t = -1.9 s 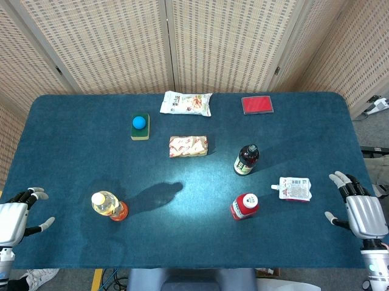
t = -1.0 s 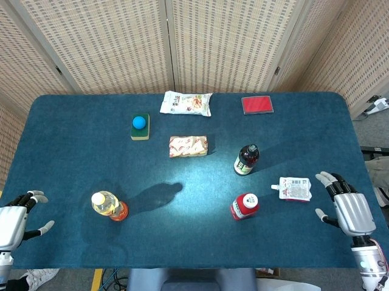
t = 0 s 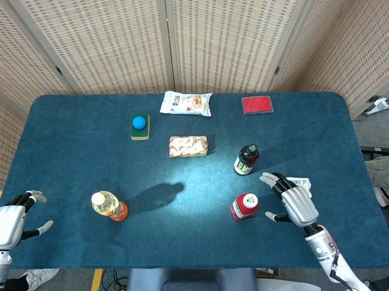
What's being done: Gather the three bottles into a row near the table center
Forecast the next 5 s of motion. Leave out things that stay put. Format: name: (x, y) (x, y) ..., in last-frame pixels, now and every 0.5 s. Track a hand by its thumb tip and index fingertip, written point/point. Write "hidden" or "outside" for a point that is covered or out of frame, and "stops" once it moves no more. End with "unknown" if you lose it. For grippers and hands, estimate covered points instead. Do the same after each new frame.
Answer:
red bottle with white cap: (244, 206) (244, 206) (243, 205) (239, 202) (227, 190) (214, 178) (204, 173) (196, 173) stops
left robot hand: (52, 221)/(46, 201) (52, 222)/(46, 201) (53, 222)/(47, 201) (53, 222)/(47, 201) (49, 220)/(43, 199) (43, 218)/(35, 196) (38, 216)/(30, 195) (38, 215)/(29, 195) (38, 215)/(30, 195) (42, 217)/(34, 196) (45, 218)/(38, 197)
right robot hand: (266, 213)/(260, 178) (253, 216)/(246, 182) (245, 216)/(239, 187) (239, 213)/(235, 189) (227, 202)/(223, 178) (215, 189)/(211, 164) (204, 183)/(201, 158) (197, 183)/(193, 158) (198, 185)/(190, 147) (204, 189)/(195, 149) (221, 196)/(211, 156)

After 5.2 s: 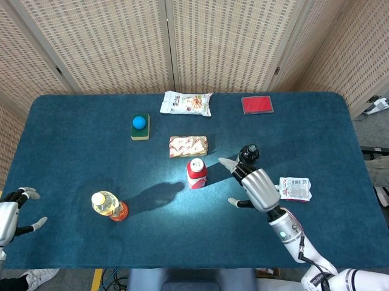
dark brown bottle: (246, 160) (246, 160) (246, 160) (246, 160) (246, 160) (246, 160) (246, 164) (239, 166) (235, 170) stops
right robot hand: (229, 199)/(219, 159) (256, 183)/(256, 145) (275, 167)/(282, 131) (264, 164)/(271, 129) (249, 169)/(253, 135) (244, 173)/(244, 142) (242, 174)/(241, 150) (235, 176)/(233, 152) (232, 179)/(230, 155) (233, 179)/(235, 139) (259, 178)/(258, 135)

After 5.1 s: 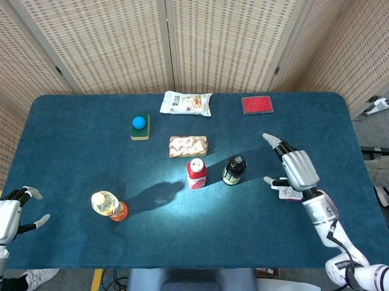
yellow drink bottle with orange label: (109, 206) (109, 206) (109, 206) (109, 206) (109, 206) (109, 205) (109, 205) (109, 200) (119, 190) (133, 180) (142, 174)
left robot hand: (49, 215)/(41, 198) (55, 215)/(47, 198) (73, 218)/(63, 176) (89, 224)/(84, 181) (102, 223)/(100, 180) (108, 221)/(108, 184) (111, 217)/(111, 189) (113, 211)/(111, 187) (124, 201)/(122, 176) (137, 192)/(135, 164) (145, 186)/(144, 158)
right robot hand: (264, 178)/(263, 135) (310, 198)/(310, 159) (319, 216)/(321, 177) (322, 224)/(324, 185) stops

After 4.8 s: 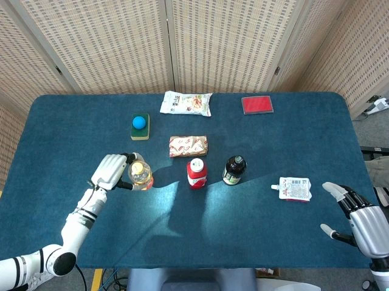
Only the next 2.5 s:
left robot hand: (143, 188)/(143, 159) (146, 184)/(145, 156) (150, 185)/(148, 158) (148, 184)/(146, 156) (146, 181)/(143, 141) (123, 187)/(119, 144)

